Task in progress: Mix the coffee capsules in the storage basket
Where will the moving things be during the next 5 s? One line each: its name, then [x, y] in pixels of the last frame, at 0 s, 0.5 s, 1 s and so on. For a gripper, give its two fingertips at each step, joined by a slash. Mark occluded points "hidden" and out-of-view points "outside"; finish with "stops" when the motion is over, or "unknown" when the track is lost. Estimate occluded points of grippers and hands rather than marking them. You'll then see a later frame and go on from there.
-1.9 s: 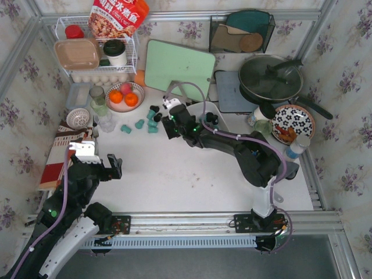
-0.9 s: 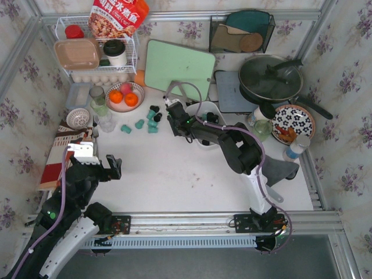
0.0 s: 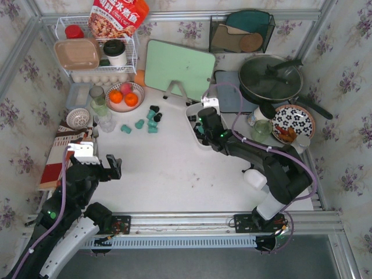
teal coffee capsule: [126, 129] [126, 129] [126, 129] [126, 129] hidden [126, 129] hidden hidden hidden [192, 103] [198, 118]
robot's left gripper: [98, 158]/[121, 159] [98, 158]/[120, 158] [95, 156]/[118, 156] [97, 148]/[121, 148] [115, 137]/[136, 132] [123, 132]/[135, 126] [123, 137]/[129, 133] [122, 136]/[124, 134] [138, 128]/[142, 127] [181, 110]/[184, 111] [193, 111]/[199, 113]
robot's right gripper: [209, 123]/[215, 122] [218, 131]/[228, 130] [208, 134]/[223, 132] [207, 135]/[222, 134] [208, 132]/[223, 132] [207, 132]/[221, 132] [206, 133]/[220, 132] [206, 133]/[220, 132] [206, 133]/[220, 133] [214, 132]/[228, 133] [215, 131]/[230, 132]

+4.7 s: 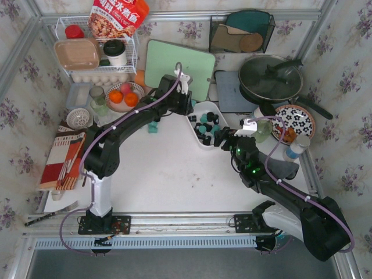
teal coffee capsule: [192, 103] [199, 120] stops
teal coffee capsule: hidden hidden hidden [139, 124] [139, 124] [140, 124] [142, 124] hidden hidden hidden [199, 113]
robot's left gripper: [188, 108]/[193, 110] [190, 115]/[197, 118] [161, 112]/[177, 115] [136, 117]/[150, 116] [132, 124]/[142, 122] [134, 126]/[143, 125] [139, 125]/[146, 125] [138, 122]/[144, 122] [167, 108]/[173, 109] [190, 102]/[198, 103] [188, 104]/[198, 105]

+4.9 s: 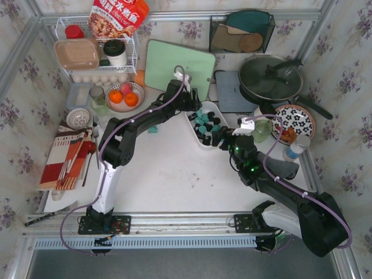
teal coffee capsule: [153, 130] [153, 130] [153, 130] hidden hidden hidden hidden [204, 140] [203, 140] [202, 139] hidden
robot's left gripper: [192, 103]/[202, 104] [170, 101]/[183, 103] [146, 119]/[159, 120] [145, 129]/[158, 129] [146, 129]/[158, 130] [147, 130]/[157, 131] [152, 128]/[160, 129] [191, 125]/[198, 128] [189, 125]/[203, 131] [149, 127]/[166, 129] [106, 145]/[126, 144]
robot's right gripper: [213, 131]/[227, 132] [213, 131]/[227, 132] [212, 133]/[226, 133] [211, 132]/[225, 133] [211, 132]/[225, 133] [210, 133]/[226, 133] [211, 133]/[226, 134] [212, 131]/[228, 132] [213, 131]/[228, 132] [206, 134]/[220, 133] [175, 131]/[185, 124]

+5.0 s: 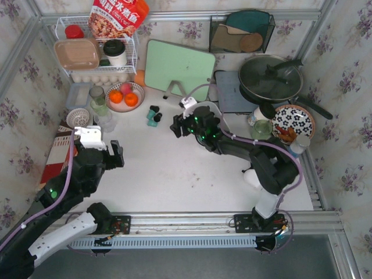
teal coffee capsule: [152, 123] [152, 123] hidden hidden hidden hidden hidden hidden hidden [206, 110] [206, 110]
robot's left gripper: [101, 147]/[122, 147] [98, 150]/[119, 152] stops
robot's right gripper: [170, 127]/[179, 121] [150, 126]/[158, 120] [147, 127]/[154, 121] [150, 126]/[154, 123] [154, 124]/[158, 121] [184, 116]/[189, 115] [206, 111]/[211, 111] [204, 112]/[210, 112] [200, 110]/[209, 110] [166, 111]/[177, 107] [158, 114]/[170, 113]

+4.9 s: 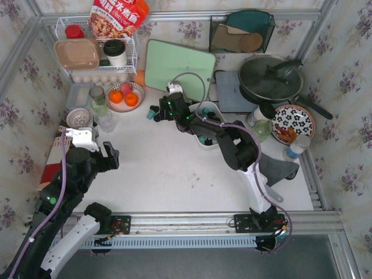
robot's left gripper: [98, 152]/[118, 151] [98, 152]/[118, 151] [99, 152]/[118, 151] [99, 152]/[118, 151] [99, 152]/[118, 151] [99, 152]/[118, 151] [99, 152]/[118, 151] [99, 152]/[118, 151] [99, 152]/[118, 150] [100, 152]/[119, 149] [108, 146]/[127, 144]
robot's right gripper: [160, 112]/[172, 110] [154, 114]/[166, 114] [150, 118]/[162, 117] [149, 120]/[161, 116] [145, 126]/[156, 120] [152, 127]/[160, 123] [157, 125]/[165, 122] [193, 118]/[201, 117] [203, 130]/[216, 130] [207, 130]/[222, 129] [212, 134]/[227, 132]

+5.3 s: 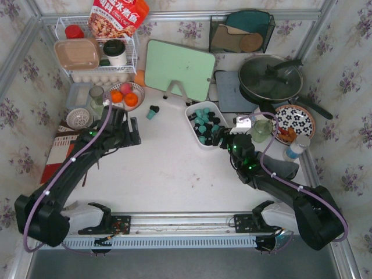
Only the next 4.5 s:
teal coffee capsule: [151, 115] [151, 115] hidden hidden [151, 115] [151, 115] [151, 115] [151, 117] hidden [163, 124]
robot's left gripper: [122, 142]/[140, 140] [133, 133]/[148, 132] [141, 117]/[155, 120] [146, 109]/[157, 113] [147, 111]/[157, 113] [149, 118]/[156, 119] [149, 118]/[154, 118] [147, 122]/[152, 122] [146, 118]/[151, 119] [163, 131]/[167, 132]
robot's right gripper: [215, 131]/[230, 130] [214, 131]/[229, 131] [214, 131]/[229, 130] [213, 131]/[228, 131] [213, 132]/[228, 131] [213, 132]/[228, 132] [212, 132]/[227, 132] [212, 132]/[227, 132] [212, 132]/[227, 131] [184, 159]/[198, 144]

